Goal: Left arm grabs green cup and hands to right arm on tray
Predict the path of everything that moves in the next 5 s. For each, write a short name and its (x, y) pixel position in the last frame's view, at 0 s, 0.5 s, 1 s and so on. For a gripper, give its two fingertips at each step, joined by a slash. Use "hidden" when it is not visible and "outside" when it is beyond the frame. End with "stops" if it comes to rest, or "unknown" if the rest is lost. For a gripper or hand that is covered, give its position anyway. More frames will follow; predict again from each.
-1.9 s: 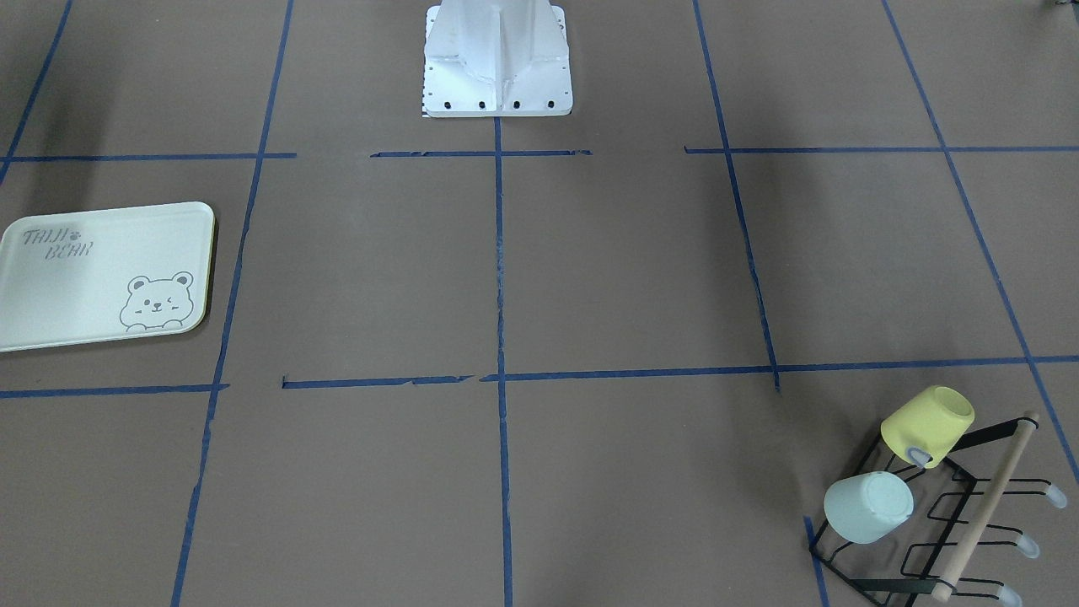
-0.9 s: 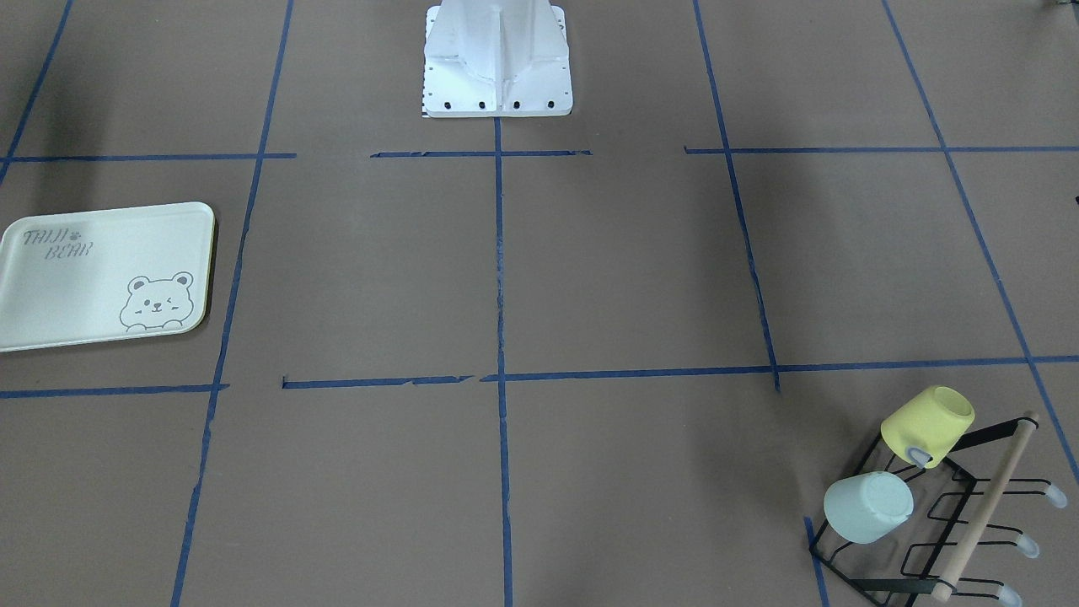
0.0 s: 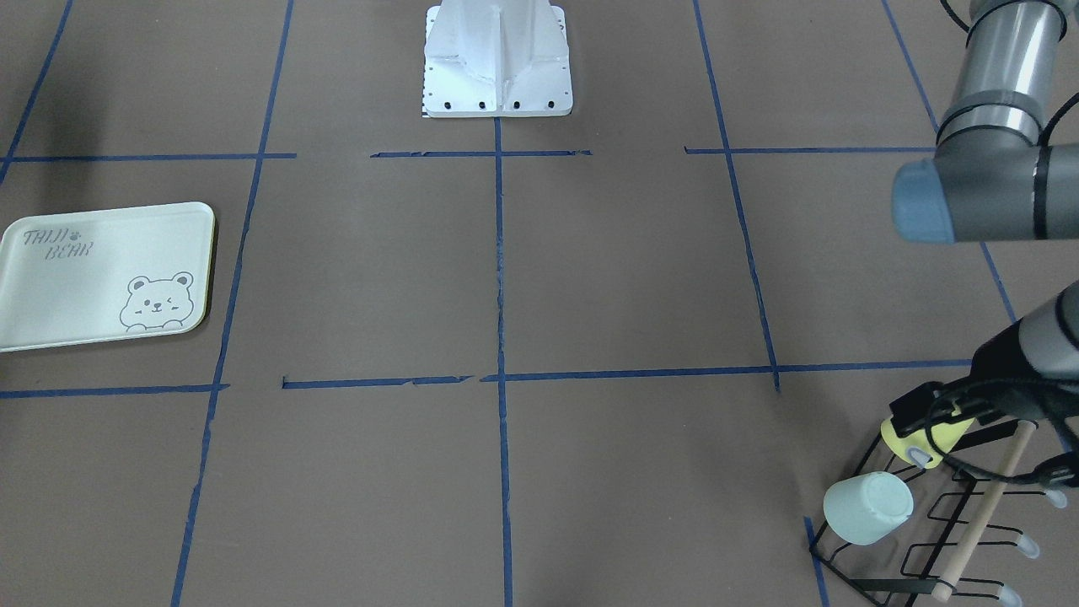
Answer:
pale green cup: (868, 506) (868, 506) (868, 506) (872, 506) (877, 506) (880, 505) (786, 445) (692, 385) (601, 325) (549, 263) (499, 201)
robot's left gripper: (976, 416)/(901, 426) (948, 496)/(870, 509) (926, 507)/(851, 519) (915, 497)/(843, 508) (912, 491)/(844, 502) (911, 491)/(860, 501) (932, 443)/(879, 454) (769, 357)/(721, 366) (614, 308)/(573, 312) (527, 248)/(495, 237) (514, 199)/(495, 179)
robot's right gripper: outside outside outside outside outside outside outside outside (101, 215)/(41, 247) (261, 190)/(212, 225) (358, 125)/(320, 169)

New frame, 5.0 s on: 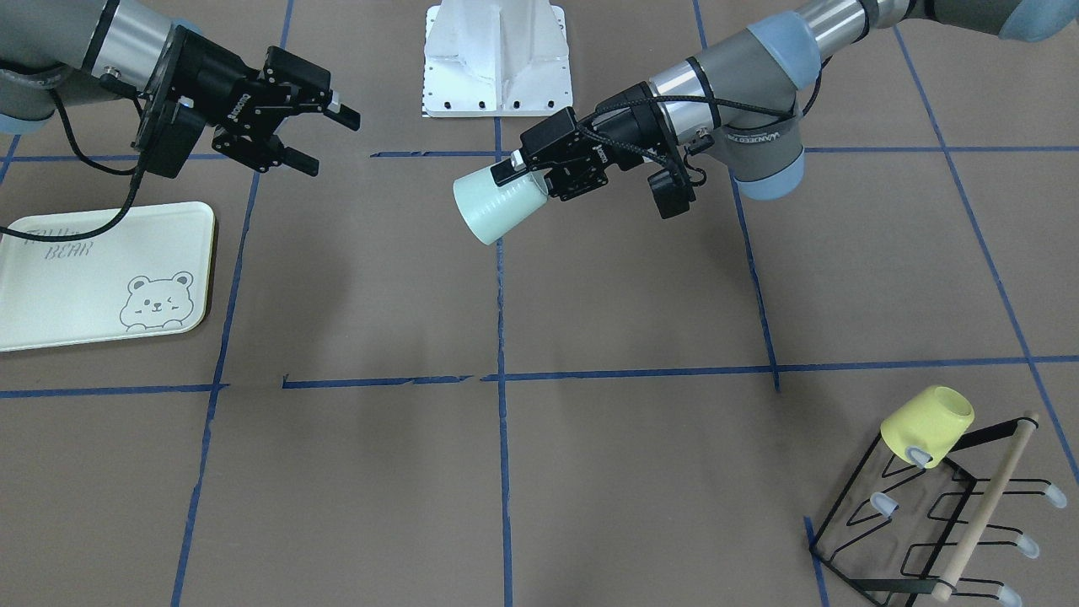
pale green cup: (499, 202) (496, 142) (500, 108) (506, 79) (512, 50) (506, 44) (499, 41) (493, 37) (487, 39) (481, 41) (410, 94)
robot's left gripper: (515, 201)/(495, 180) (503, 142)/(495, 122) (507, 82)/(509, 61) (522, 60)/(528, 39) (516, 56)/(523, 35) (506, 50)/(512, 29) (497, 45)/(503, 24) (493, 44)/(500, 24) (499, 50)/(509, 23) (517, 61)/(530, 33) (583, 144)/(598, 117)
robot's right gripper: (357, 127)/(318, 170) (415, 50)/(401, 109) (445, 8)/(438, 75) outside/(445, 61) outside/(460, 42) outside/(470, 35) outside/(473, 34) outside/(488, 16) (491, 1)/(490, 5) (488, 3)/(487, 7) (423, 42)/(423, 45)

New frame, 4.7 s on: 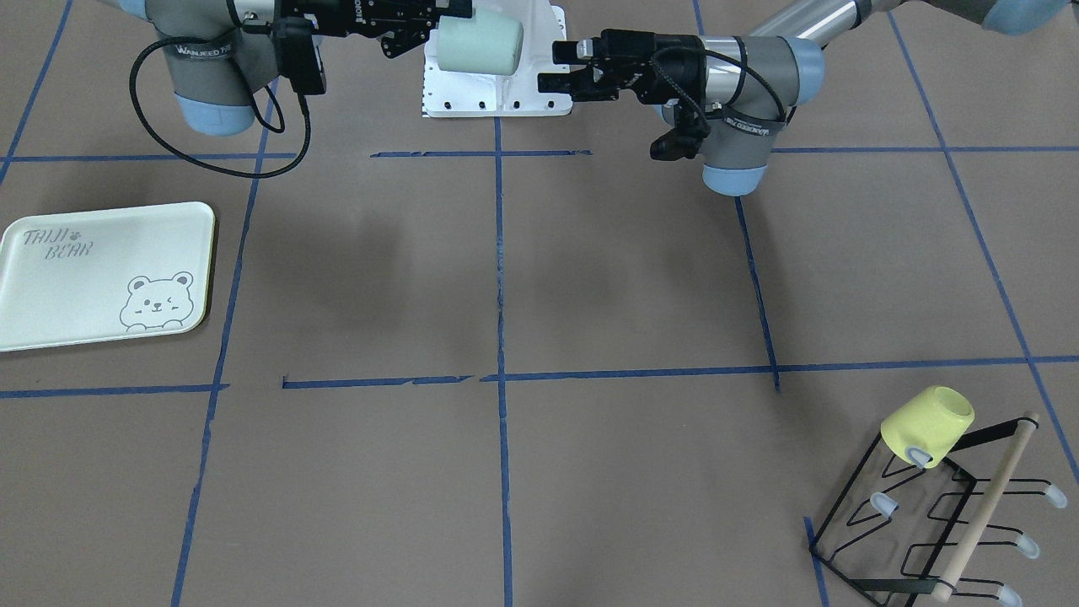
pale green cup: (479, 42) (367, 127) (255, 211) (147, 290) (98, 295) (49, 300) (48, 290) (66, 274) (82, 260) stops
robot's left gripper: (539, 84)/(553, 56) (616, 189)/(630, 166) (711, 287)/(702, 275) (817, 343)/(787, 344) (904, 338)/(860, 342) (1001, 325)/(946, 331) (1025, 299)/(968, 306) (1027, 294)/(970, 300) (1027, 292)/(969, 299) (1027, 290)/(970, 296) (1023, 280)/(966, 286)
robot's right gripper: (472, 13)/(472, 16) (387, 72)/(387, 74) (270, 202)/(269, 203) (155, 278)/(153, 279) (65, 308)/(63, 309) (53, 297)/(50, 297) (63, 257)/(60, 257) (102, 245)/(99, 246) (106, 248)/(103, 249) (102, 250)/(97, 252) (107, 245)/(60, 256)

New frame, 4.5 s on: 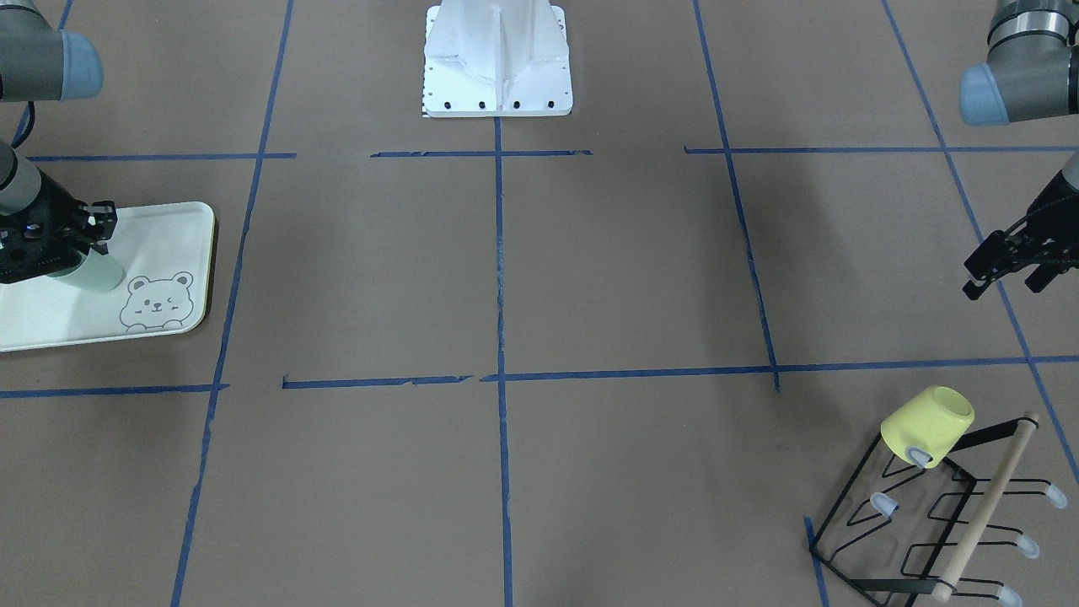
robot's left gripper: (1027, 290)/(970, 296) (1024, 277)/(967, 283) (1052, 242)/(990, 245) outside/(1046, 211) outside outside outside outside outside stops
robot's right gripper: (102, 251)/(96, 252) (104, 242)/(51, 255) (29, 215)/outside outside outside outside outside outside outside outside outside

